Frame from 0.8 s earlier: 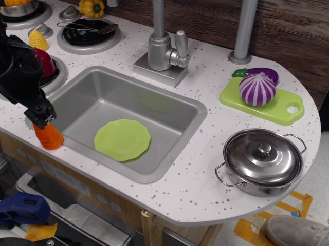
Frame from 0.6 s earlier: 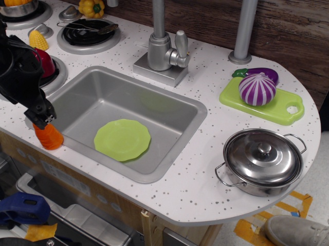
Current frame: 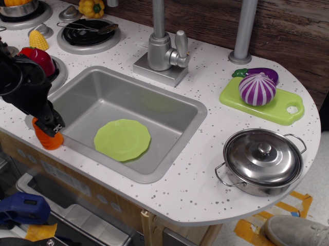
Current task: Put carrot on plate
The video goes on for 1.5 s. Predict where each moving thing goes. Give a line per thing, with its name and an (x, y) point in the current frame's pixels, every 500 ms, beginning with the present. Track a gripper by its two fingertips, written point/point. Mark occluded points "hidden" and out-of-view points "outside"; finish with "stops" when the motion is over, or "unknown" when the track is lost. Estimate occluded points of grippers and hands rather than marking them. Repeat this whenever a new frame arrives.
orange toy carrot: (48, 135) (50, 132) (60, 118) (69, 104)
black robot gripper: (52, 136)/(63, 127) (54, 142)/(65, 132) (61, 128)/(72, 119) (69, 114)/(80, 105)

